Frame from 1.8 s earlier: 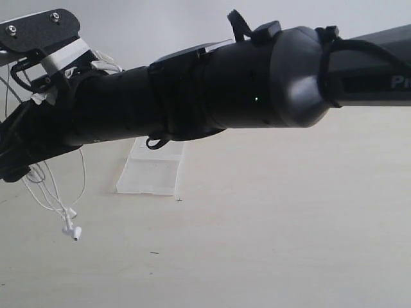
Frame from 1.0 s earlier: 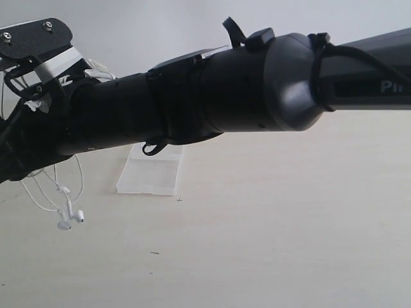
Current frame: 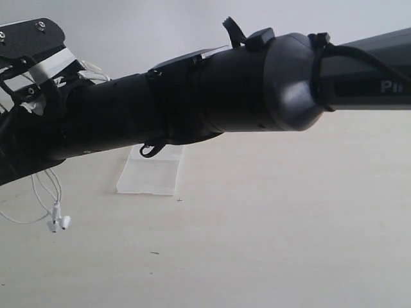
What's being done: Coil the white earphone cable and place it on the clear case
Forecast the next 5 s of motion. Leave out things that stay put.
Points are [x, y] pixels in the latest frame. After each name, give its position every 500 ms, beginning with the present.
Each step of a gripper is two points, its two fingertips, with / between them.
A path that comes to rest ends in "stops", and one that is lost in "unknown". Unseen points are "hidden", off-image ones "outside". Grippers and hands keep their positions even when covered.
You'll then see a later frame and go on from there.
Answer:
white earphone cable: [27, 160] [31, 154] [35, 162] [41, 147] [47, 132] [50, 120] [45, 120] [37, 120] [32, 119] [30, 137] [39, 153]
robot's right gripper: outside outside outside outside/[38, 163] [7, 147]/[59, 125] [25, 121]/[75, 103] [10, 131]/[73, 115] [13, 131]/[79, 119] outside/[47, 105] [4, 136]/[12, 134] [18, 158]/[20, 157]

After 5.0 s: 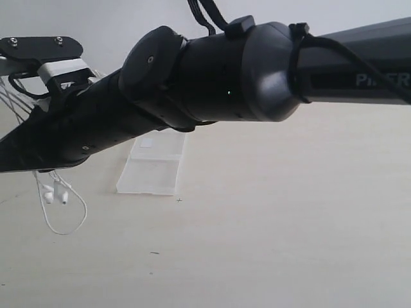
white earphone cable: [39, 153] [36, 142] [39, 132] [41, 124] [50, 92] [64, 79] [80, 79] [81, 105] [78, 136] [74, 167] [77, 165]
robot's left gripper: outside outside outside outside outside outside outside outside/[3, 78] outside/[7, 85] [6, 98]/[6, 98] [11, 112]/[12, 112]
robot's right gripper: [18, 158]/[20, 157] [12, 148]/[14, 147] [3, 138]/[5, 137] [3, 107]/[5, 106] [10, 72]/[13, 71] [20, 56]/[23, 56] [50, 58]/[52, 57] [95, 113]/[96, 112] [121, 199]/[122, 197] [36, 162]/[38, 160] [10, 142]/[13, 141]

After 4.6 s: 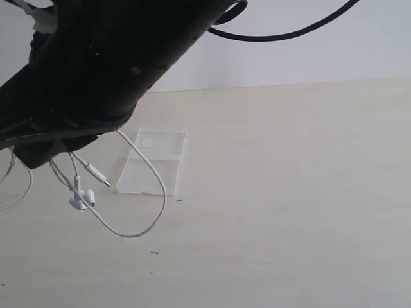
white earphone cable: [74, 173] [78, 163] [83, 152] [128, 152] [182, 156] [161, 151] [106, 130] [102, 124] [131, 141] [146, 146] [147, 147]
robot's left gripper: [8, 101]/[8, 101] [10, 111]/[11, 112] outside outside outside outside outside outside outside outside outside/[1, 111]
robot's right gripper: [29, 158]/[32, 157] [9, 141]/[12, 140] [31, 138]/[33, 137] [151, 138]/[152, 137] [181, 138]/[182, 136] [171, 141]/[172, 140] [102, 128]/[103, 128] [94, 103]/[95, 104] [131, 133]/[132, 133] [143, 145]/[144, 145] [127, 126]/[128, 125]

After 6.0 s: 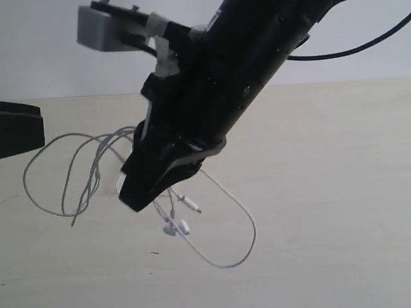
white earphone cable: [136, 189] [116, 227] [123, 227] [125, 227] [125, 229] [124, 230] [122, 227] [123, 217] [122, 201] [117, 192] [113, 182]
robot's left gripper: [42, 120]/[47, 133] [56, 121]/[56, 138] [64, 143]/[63, 162] [71, 156]/[69, 172] [92, 181]/[83, 213] [91, 185]/[85, 206] [89, 192]/[88, 198] [89, 190]/[88, 194] [90, 190]/[88, 194] [90, 187]/[89, 192] [93, 175]/[84, 216]
robot's right gripper: [132, 197]/[133, 195] [97, 257]/[98, 255] [108, 237]/[109, 235] [129, 230]/[130, 228] [123, 237]/[124, 235] [111, 232]/[112, 230] [94, 226]/[95, 224] [102, 212]/[104, 210] [102, 188]/[104, 186] [98, 181]/[100, 179] [88, 165]/[90, 163]

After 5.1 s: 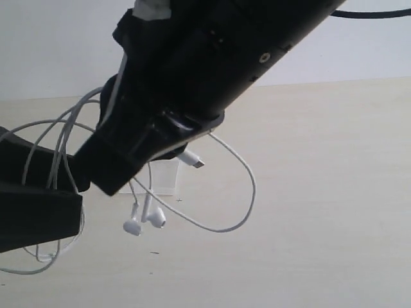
white earphone cable: [112, 180] [144, 175] [175, 170] [172, 146] [177, 142] [153, 138] [125, 127] [132, 133] [140, 140] [146, 149] [148, 157]
robot's left gripper: [93, 176]/[83, 216] [28, 122]/[28, 153] [22, 110]/[29, 135] [22, 111]/[29, 135] [18, 105]/[29, 127] [12, 97]/[27, 115] [12, 98]/[28, 115] [11, 97]/[27, 113] stops
robot's right gripper: [95, 167]/[96, 165] [137, 148]/[138, 146] [175, 151]/[176, 150] [176, 136]/[177, 135] [179, 133]/[180, 132] [166, 129]/[167, 128] [104, 105]/[105, 104] [107, 120]/[108, 120] [128, 128]/[129, 128] [139, 131]/[140, 131] [143, 146]/[144, 146]

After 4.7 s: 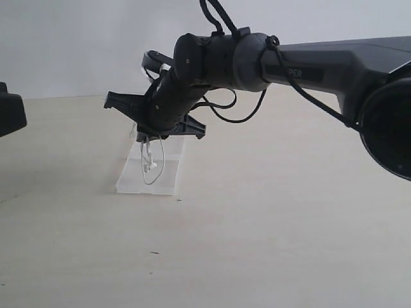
white earphone cable: [148, 154] [148, 158] [147, 161] [139, 172] [142, 174] [145, 172] stops
robot's left gripper: [9, 94]/[27, 110] [9, 94]/[27, 110] [9, 94]/[27, 110] [9, 94]/[27, 110] [9, 94]/[27, 110] [9, 94]/[27, 110] [8, 94]/[26, 109] [10, 101]/[29, 115] [28, 130]/[29, 130] outside outside
robot's right gripper: [141, 137]/[142, 138] [142, 142]/[143, 142] [139, 139]/[146, 142] [137, 138]/[161, 148] [150, 142]/[174, 149] [160, 130]/[180, 134] [185, 110]/[185, 110] [174, 107]/[174, 107] [316, 127]/[316, 127] [374, 165]/[374, 166] [370, 176]/[370, 176]

